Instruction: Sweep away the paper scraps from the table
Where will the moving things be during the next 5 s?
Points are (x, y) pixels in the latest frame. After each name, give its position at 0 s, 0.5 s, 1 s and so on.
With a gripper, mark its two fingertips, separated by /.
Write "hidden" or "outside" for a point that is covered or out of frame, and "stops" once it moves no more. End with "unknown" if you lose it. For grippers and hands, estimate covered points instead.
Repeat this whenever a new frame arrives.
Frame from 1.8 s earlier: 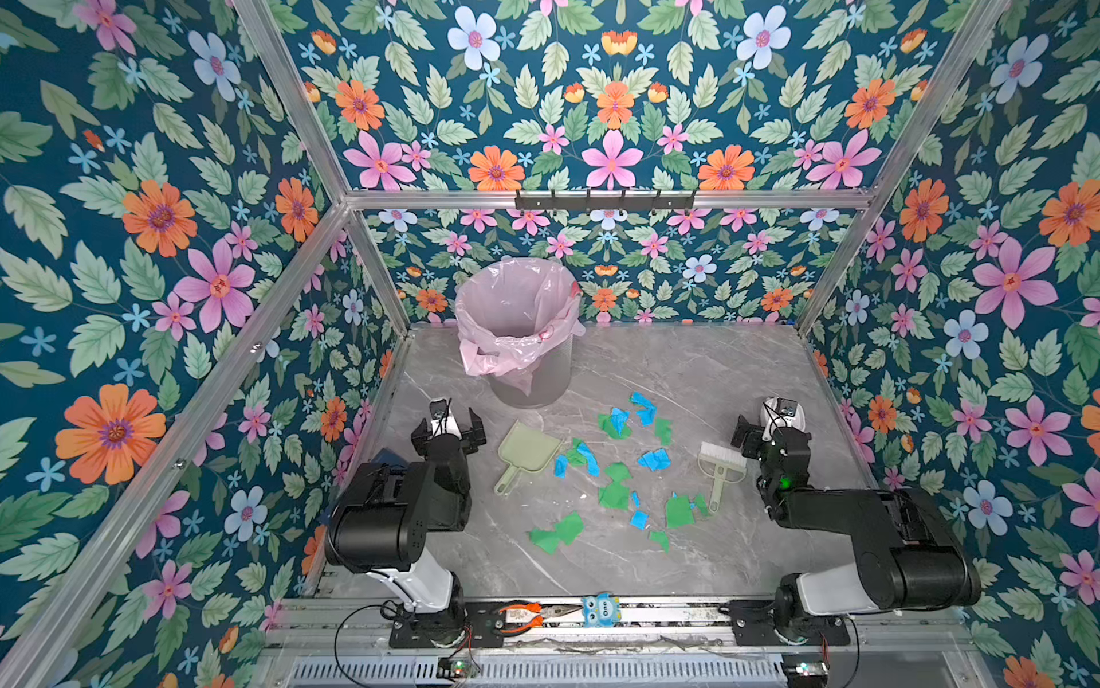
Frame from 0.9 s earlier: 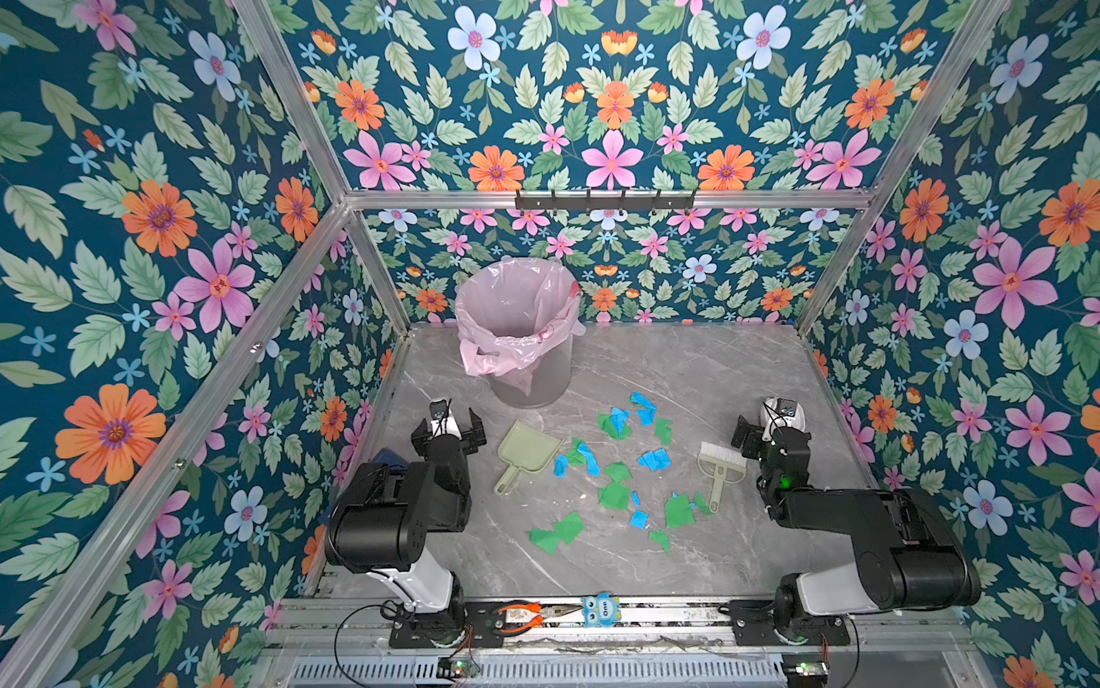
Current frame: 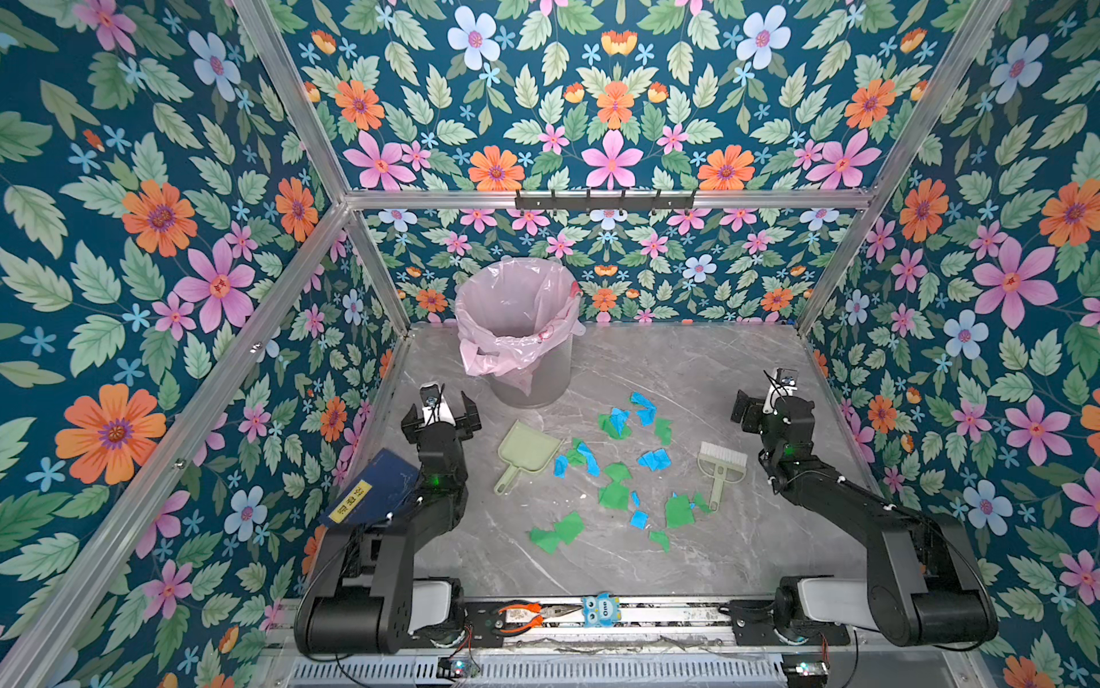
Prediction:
pale green hand brush: (720, 468) (720, 468) (720, 468) (720, 468) (720, 468) (722, 468) (723, 468) (720, 461) (696, 439) (673, 438) (658, 441)
robot's left gripper: (413, 406)/(459, 394) (418, 414)/(461, 394) (514, 426)/(553, 420) (548, 411)/(584, 408) (552, 409)/(588, 407) (553, 410)/(589, 408) (553, 410)/(590, 408) (560, 409)/(597, 407) (586, 409)/(616, 408) (621, 424)/(640, 425) (626, 433)/(641, 433)
robot's right gripper: (742, 393)/(785, 400) (745, 392)/(780, 405) (731, 458)/(754, 469) (713, 457)/(731, 465) (711, 468)/(730, 475) (715, 471)/(730, 477) (717, 472)/(729, 477) (716, 466)/(724, 469) (694, 438)/(702, 440) (661, 441)/(670, 440) (652, 445)/(660, 444)

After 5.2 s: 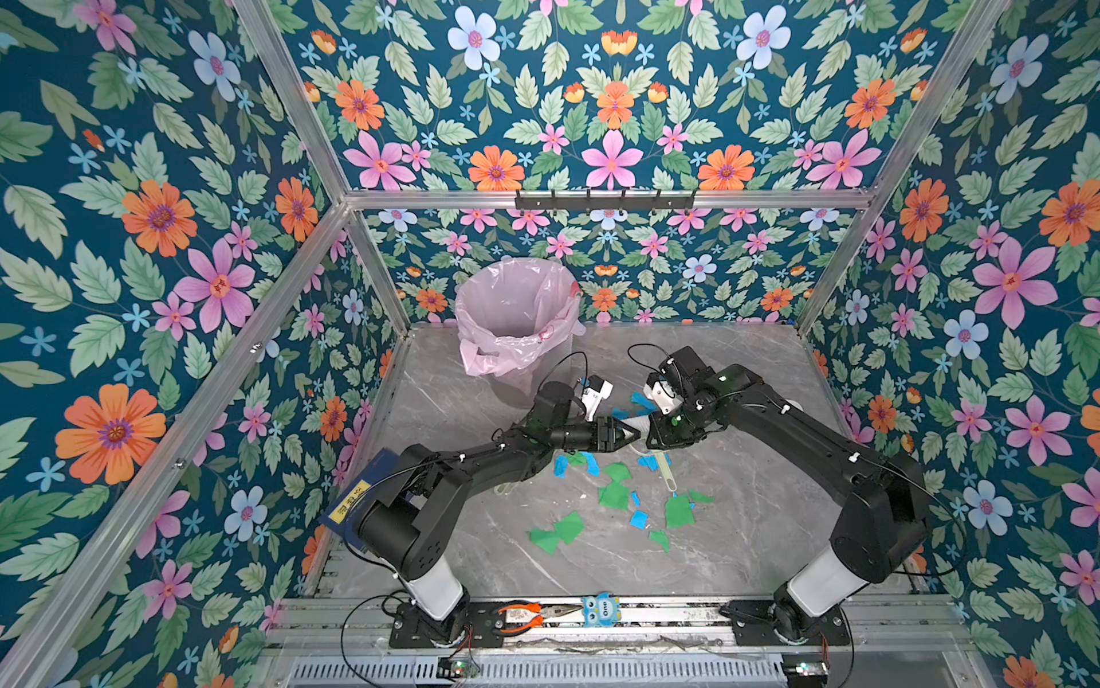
pale green hand brush: (655, 442) (650, 440) (640, 425) (627, 389) (631, 378) (643, 375) (648, 379) (661, 383) (662, 393) (655, 399) (652, 399)
robot's left gripper: (628, 435)/(640, 434) (636, 432)/(637, 432) (629, 420)/(630, 420) (611, 393)/(611, 392) (617, 386)/(618, 385) (628, 383)/(628, 381) (631, 386)/(631, 384) (605, 412)/(623, 393) (519, 463)/(551, 446) (510, 492)/(530, 469) (517, 505)/(535, 478)
robot's right gripper: (649, 445)/(657, 444) (646, 445)/(654, 444) (655, 423)/(670, 424) (673, 409)/(684, 418) (669, 396)/(676, 405) (670, 391)/(673, 397) (672, 387)/(673, 388) (686, 385)/(686, 385) (686, 396)/(687, 397) (678, 399)/(679, 400) (675, 400)/(676, 401)

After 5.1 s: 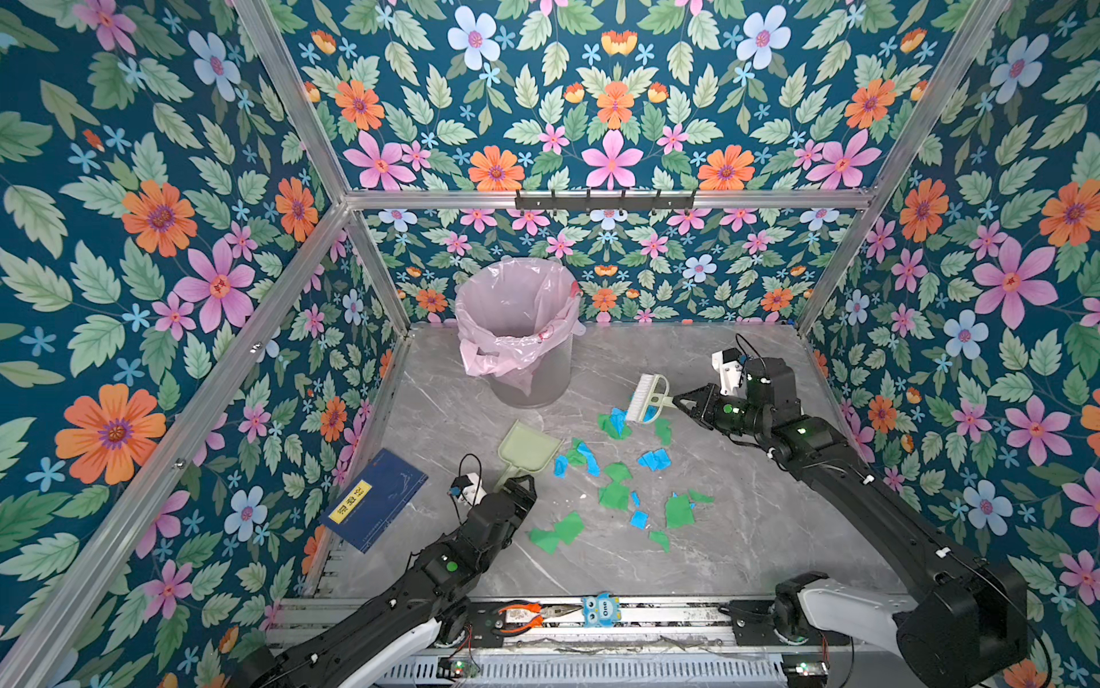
pale green hand brush: (651, 399) (650, 401) (650, 402) (652, 400) (653, 398) (652, 401) (651, 399) (651, 399) (654, 397) (660, 398) (662, 421)
pale green dustpan: (524, 454) (524, 454) (524, 454) (524, 452) (525, 450) (526, 449) (529, 445) (529, 442) (530, 437) (536, 426) (541, 422)
robot's left gripper: (514, 506)/(531, 479) (504, 496)/(515, 472) (504, 505)/(517, 480) (499, 493)/(509, 470) (505, 486)/(513, 466) (504, 481)/(512, 464) (507, 473)/(512, 460) (508, 469)/(511, 462) (511, 459)/(512, 457) (516, 441)/(516, 439) (523, 436)/(525, 434)

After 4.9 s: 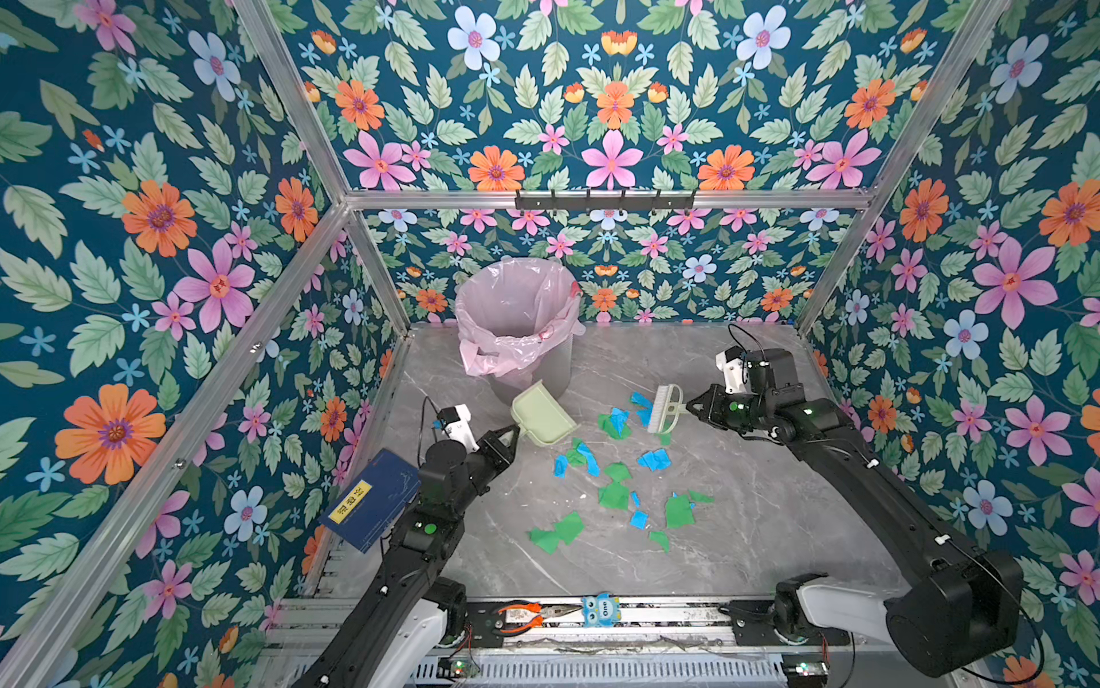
pale green hand brush: (669, 409) (636, 468) (581, 522) (548, 554) (583, 501) (614, 454) (641, 427) (621, 432) (608, 437) (587, 445) (599, 435)
pale green dustpan: (540, 418) (548, 437) (525, 445) (509, 447) (525, 446) (534, 439) (526, 468) (531, 480) (537, 478) (544, 472) (545, 470)
large green paper scrap: (555, 533) (555, 533) (555, 533) (555, 533) (590, 516) (605, 504) stops
robot's left gripper: (517, 430)/(519, 428) (525, 439)/(527, 437) (499, 457)/(501, 454) (488, 455)/(490, 452) (499, 452)/(501, 450) (506, 449)/(507, 448) (502, 476)/(504, 474) (506, 490)/(508, 487) (510, 487)/(512, 485) (514, 482)/(516, 480) (518, 476)/(520, 474)
robot's right gripper: (687, 406)/(689, 406) (653, 460)/(654, 460) (584, 521)/(585, 520) (559, 530)/(560, 530) (596, 489)/(598, 489) (621, 445)/(623, 445) (642, 416)/(643, 416) (620, 422)/(622, 421) (610, 429)/(611, 429) (587, 436)/(588, 435) (590, 423)/(592, 422)

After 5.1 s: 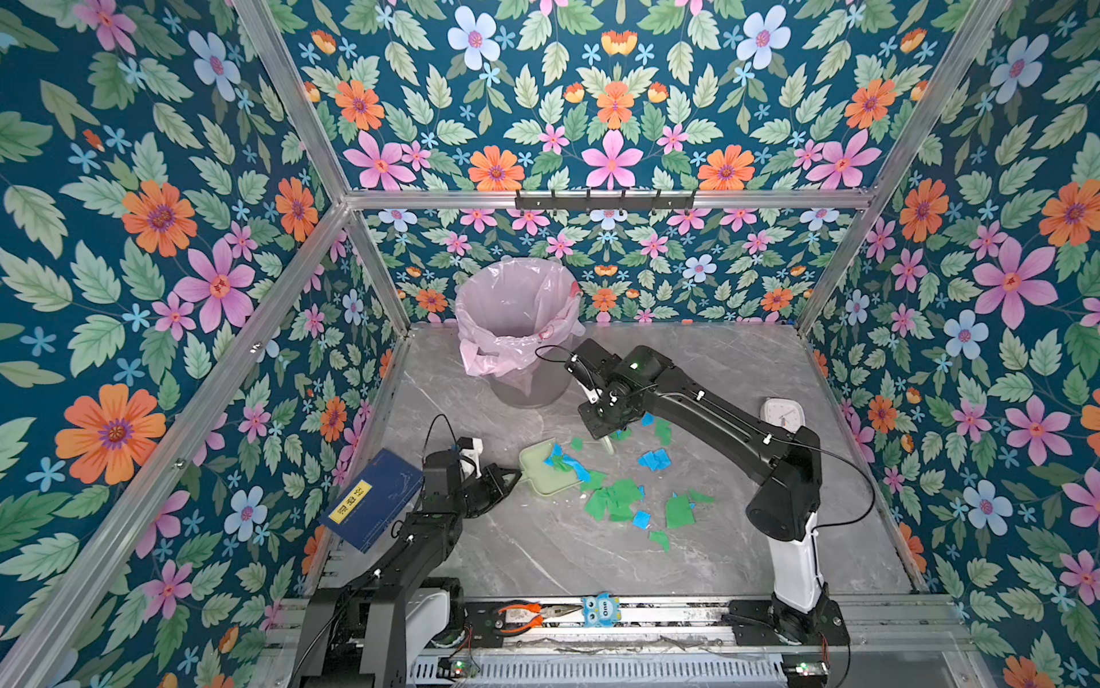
pale green hand brush: (603, 432) (615, 453) (590, 451) (589, 441) (605, 426) (613, 427) (611, 429) (605, 420) (599, 410) (631, 392) (668, 379)
pale green dustpan: (545, 470) (546, 471) (549, 475) (552, 472) (554, 464) (557, 462) (561, 459) (568, 449) (574, 439) (580, 419) (580, 398)
long blue paper scrap: (576, 468) (573, 468) (565, 467) (566, 463) (572, 456) (576, 455) (578, 452) (578, 441) (579, 430) (584, 412) (586, 395)
small blue paper scrap: (553, 456) (552, 463) (552, 479) (556, 480) (563, 473) (568, 471) (571, 470) (571, 462) (571, 454) (576, 433) (577, 412)
small green paper scrap: (562, 464) (562, 467) (568, 476) (576, 475) (584, 466) (591, 463) (593, 460) (587, 453) (582, 447) (587, 429) (589, 410)
green paper scrap: (621, 488) (615, 488) (597, 488) (596, 482) (607, 472) (614, 469) (618, 466) (620, 458) (622, 451) stops
robot's left gripper: (518, 475)/(520, 473) (519, 480)/(521, 478) (523, 483)/(526, 482) (525, 471)/(527, 469) (528, 460)/(530, 458) (530, 468)/(532, 466) (537, 470)/(538, 468) (539, 463)/(540, 462) (542, 449)/(543, 447) (548, 423)/(548, 422) (548, 410)/(549, 407)
robot's right gripper: (601, 424)/(602, 423) (618, 448)/(619, 447) (589, 445)/(591, 444) (580, 433)/(582, 433) (592, 414)/(594, 414) (619, 417)/(620, 417) (601, 426)/(603, 426) (584, 423)/(586, 422) (598, 403)/(600, 403) (642, 386)/(644, 386) (678, 374)/(680, 374)

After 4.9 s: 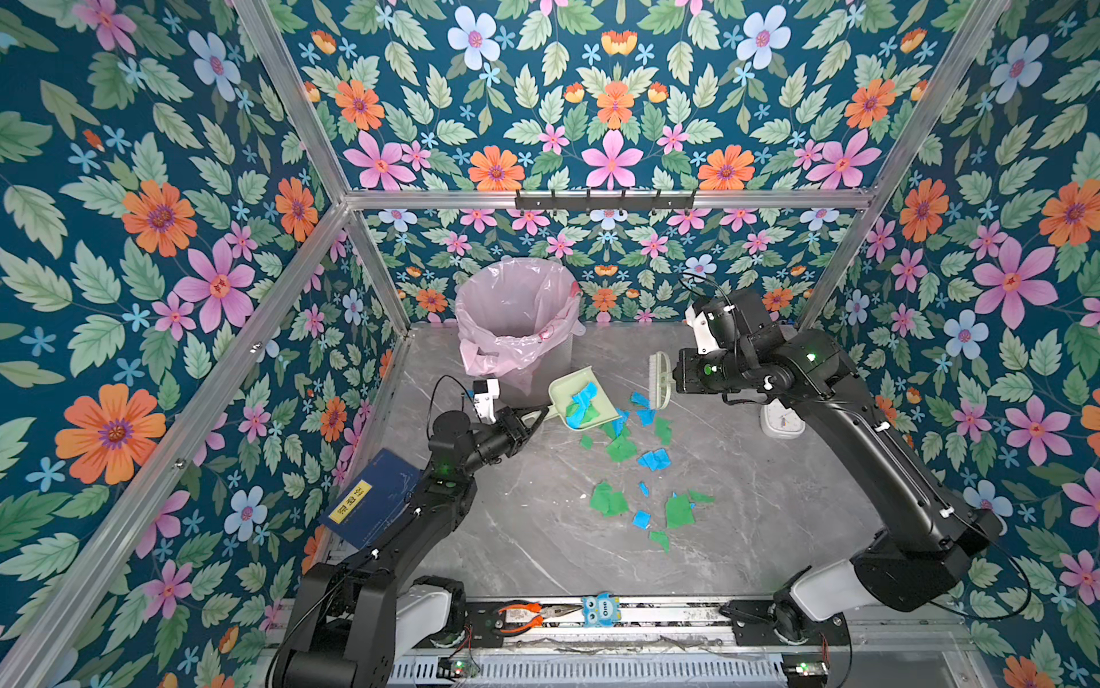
pale green hand brush: (665, 378) (681, 380) (687, 382) (686, 382) (684, 382) (684, 384) (681, 387) (684, 389) (686, 382) stops
pale green dustpan: (579, 401) (584, 389) (584, 349) (546, 316) (508, 288) (484, 293) (485, 297) (494, 290) (500, 278) (559, 339) (577, 370)
long blue paper scrap: (584, 397) (591, 384) (591, 344) (553, 313) (518, 287) (500, 296) (511, 310) hidden hidden hidden hidden
small blue paper scrap: (576, 415) (583, 404) (583, 365) (549, 330) (517, 300) (501, 306) (505, 313) hidden hidden hidden hidden
small green paper scrap: (588, 413) (595, 399) (595, 359) (560, 325) (526, 297) (507, 304) (511, 313) hidden hidden hidden hidden
robot's left gripper: (546, 410)/(547, 408) (550, 398)/(551, 396) (548, 362)/(548, 360) (511, 312)/(511, 309) (482, 297)/(483, 294) (467, 295)/(469, 292) (475, 294)/(479, 291) (490, 285)/(494, 284) (487, 279)/(492, 277) (536, 346)/(539, 345) (551, 397)/(553, 396)
robot's right gripper: (675, 374)/(677, 374) (692, 375)/(693, 375) (699, 378)/(701, 378) (695, 376)/(697, 376) (695, 377)/(697, 378) (695, 380)/(697, 380) (693, 383)/(695, 383) (696, 387)/(698, 387) (697, 379)/(699, 379) (700, 370)/(702, 370) (692, 382)/(694, 382)

